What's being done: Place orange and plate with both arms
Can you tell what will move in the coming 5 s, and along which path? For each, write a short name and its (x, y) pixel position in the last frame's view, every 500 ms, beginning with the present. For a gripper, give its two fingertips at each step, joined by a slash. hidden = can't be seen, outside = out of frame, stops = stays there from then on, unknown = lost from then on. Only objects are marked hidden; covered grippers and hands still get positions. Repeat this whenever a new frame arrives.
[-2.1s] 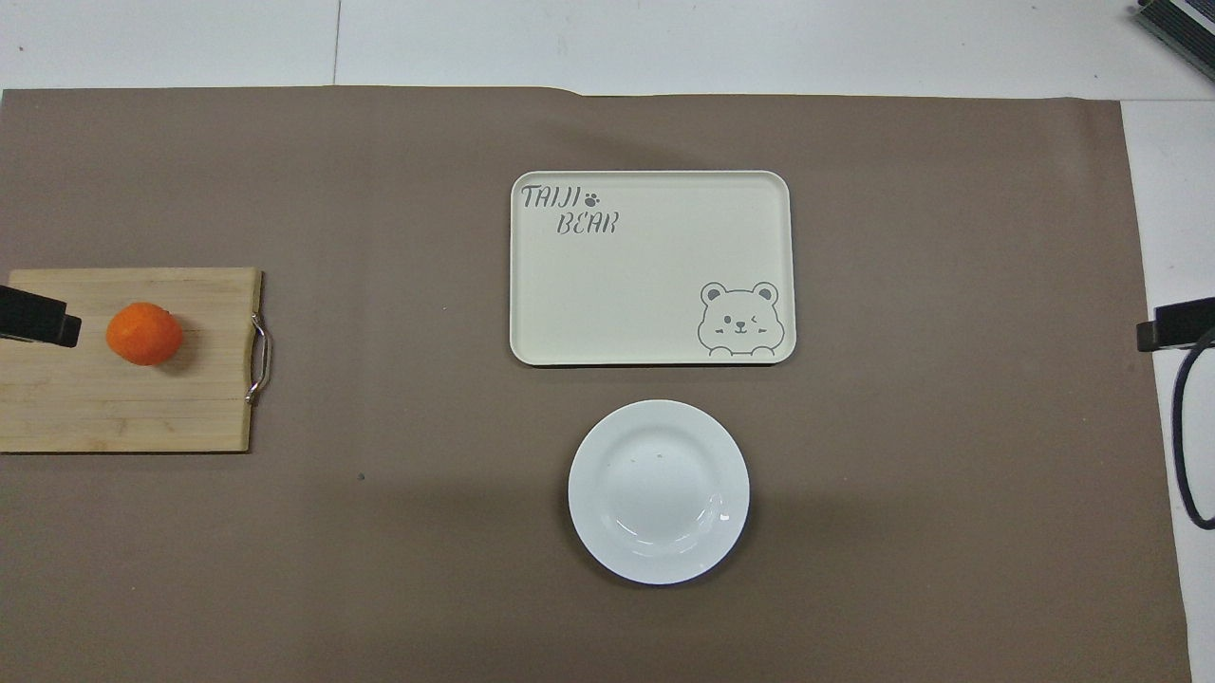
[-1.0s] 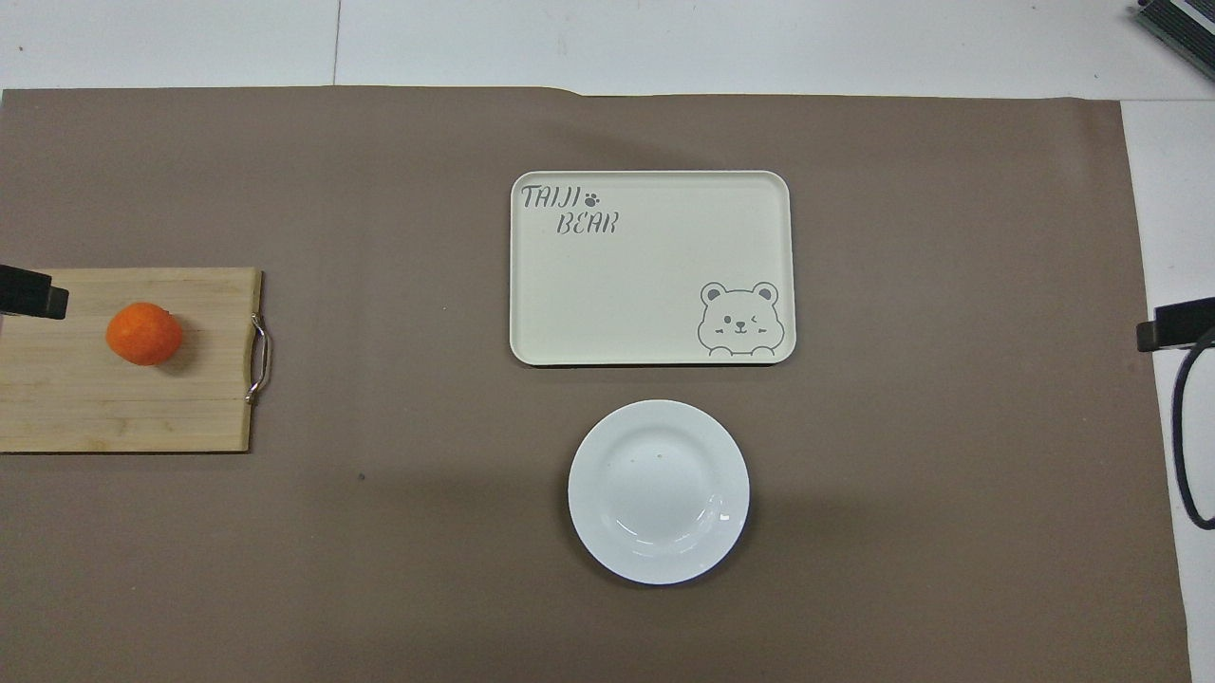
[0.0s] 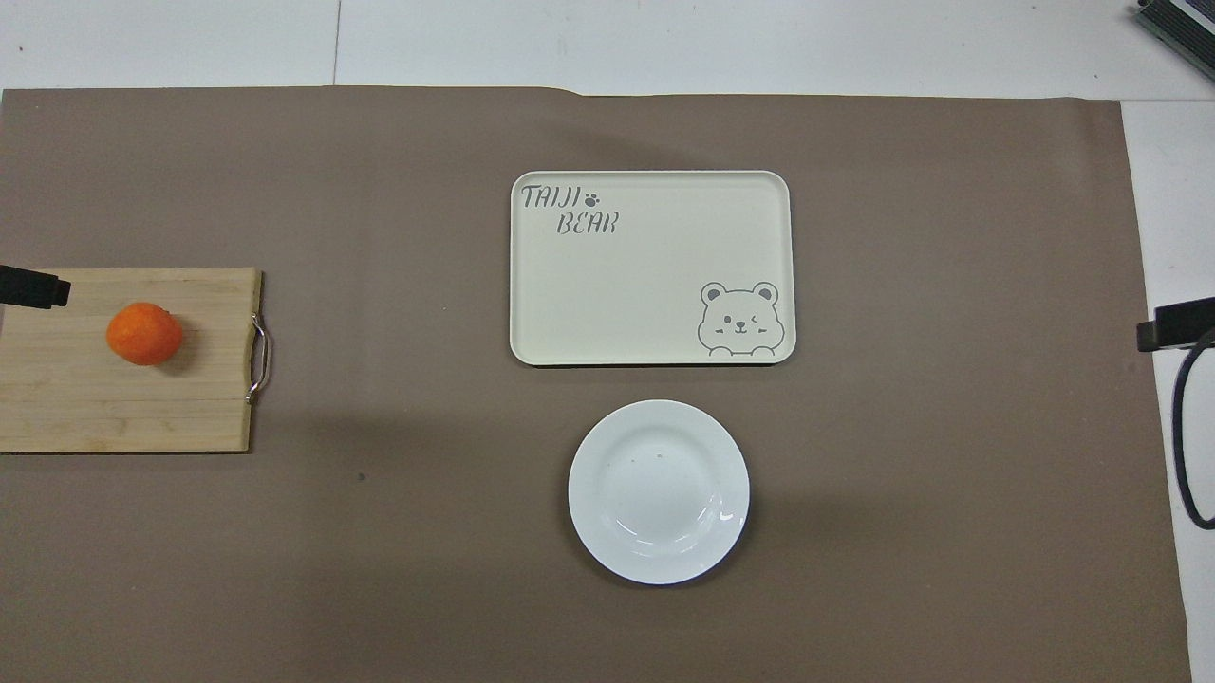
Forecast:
orange: (144, 334) (144, 334) (144, 334) (148, 337) (150, 329) (189, 316) (323, 338) hidden hidden (653, 476) (649, 478)
robot's left gripper: (70, 299)/outside (97, 345)/(19, 308) (142, 351)/(81, 312) (164, 361)/(110, 321) (160, 358)/(115, 325) (179, 343)/(127, 305) (348, 360)/(291, 326) (521, 414)/(461, 387) (639, 484)/(580, 459) (681, 497)/(626, 473) (685, 502)/(621, 472)

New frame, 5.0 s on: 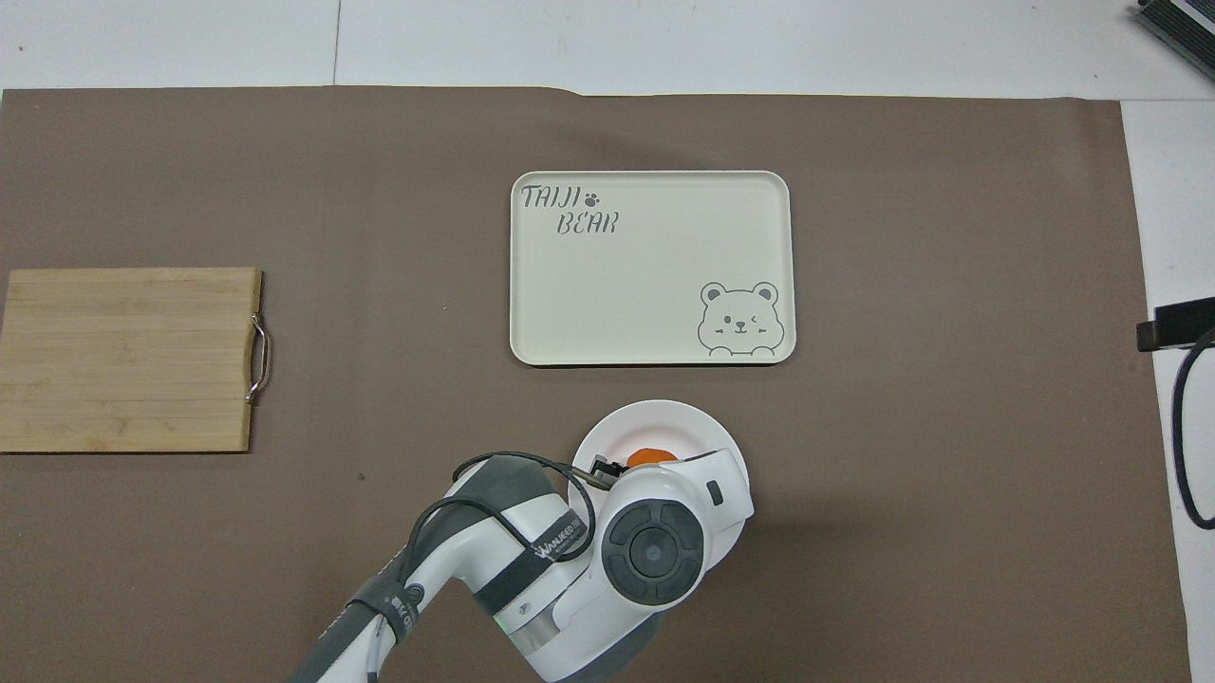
orange: (649, 478) (634, 476) hidden hidden (623, 478) stops
robot's left gripper: (685, 502)/(621, 473) (682, 494)/(615, 465) (648, 420)/(575, 395) (490, 316)/(405, 290) (302, 298)/(199, 268) (167, 325)/(51, 297) (97, 326)/outside stops
robot's right gripper: outside/(1149, 337) outside/(1149, 337) outside/(1149, 337) outside/(1149, 337) outside/(1149, 337) outside/(1149, 337) outside/(1148, 344) (1133, 358)/(1040, 357) (949, 374)/(883, 366) (798, 412)/(742, 399) (743, 443)/(690, 430)

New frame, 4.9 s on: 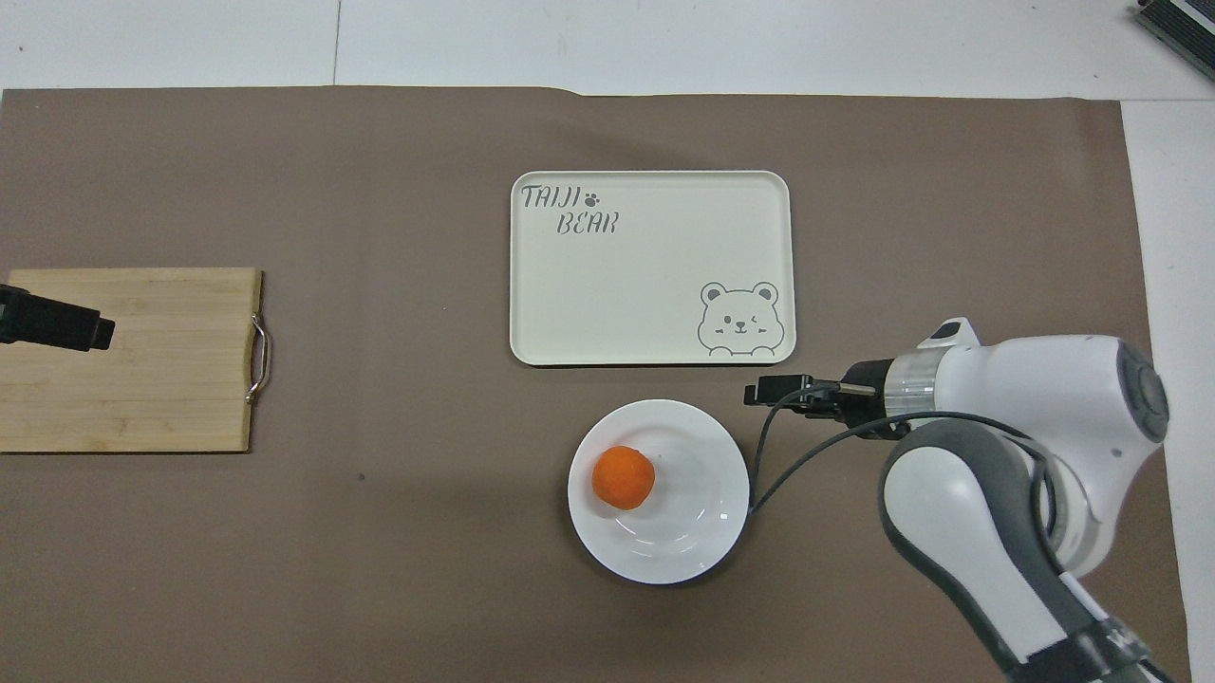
orange: (623, 478) (623, 478) (623, 478) (623, 478) (623, 478) (623, 478) (619, 480) (612, 480) (601, 470) (603, 451) (626, 411)
white round plate: (659, 491) (659, 491) (659, 491) (659, 491) (659, 491) (659, 491) (656, 490) (651, 486) (642, 474) (649, 460) (673, 421)
robot's right gripper: (743, 440)/(689, 427) (762, 450)/(710, 441) (759, 489)/(711, 480) (752, 508)/(708, 499) (747, 521)/(703, 512) (730, 522)/(709, 518) (719, 517)/(714, 516) (716, 504)/(712, 503) (712, 488)/(708, 487) (718, 476)/(714, 475) (742, 441)/(739, 440)

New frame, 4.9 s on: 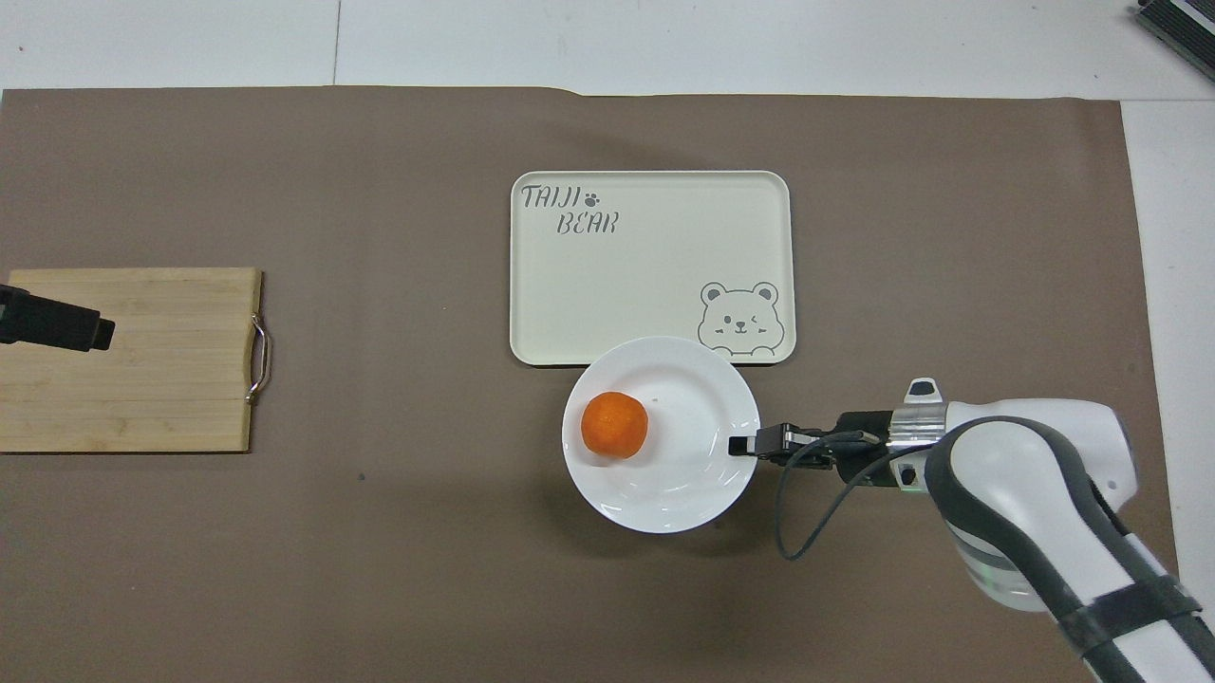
orange: (613, 425) (683, 346) (711, 260) (699, 189) (683, 176) (617, 205) (600, 243) stops
white round plate: (661, 434) (728, 361) (755, 273) (736, 212) (717, 196) (651, 224) (636, 251) stops
robot's right gripper: (733, 452)/(729, 451) (796, 388)/(793, 386) (822, 300)/(820, 297) (799, 241)/(798, 237) (739, 238)/(737, 234) (700, 257)/(698, 254) (700, 278)/(697, 276) (701, 284)/(698, 281) (738, 285)/(714, 266) (808, 275)/(768, 260) (884, 272)/(828, 254)

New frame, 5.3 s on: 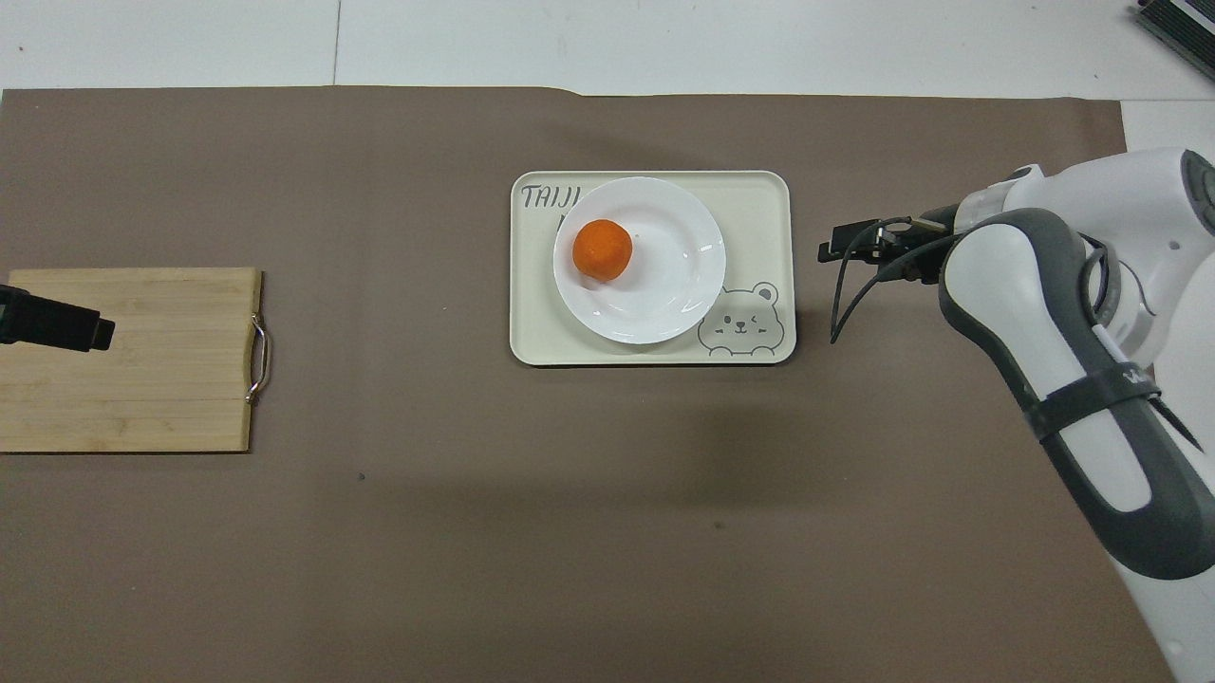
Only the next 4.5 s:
robot's left gripper: (95, 333)/outside (95, 333)/outside (95, 333)/outside (95, 333)/outside (95, 333)/outside (96, 334)/outside (104, 333)/outside (106, 354)/outside stops
robot's right gripper: (920, 281)/(857, 265) (1018, 320)/(944, 308) (1101, 343)/(1014, 335) (1115, 320)/(1026, 311) (1179, 352)/(1083, 341) (1196, 348)/(1089, 343) (1204, 344)/(1094, 340) outside/(1123, 346) (1210, 352)/(1103, 346) (1212, 352)/(1105, 346)

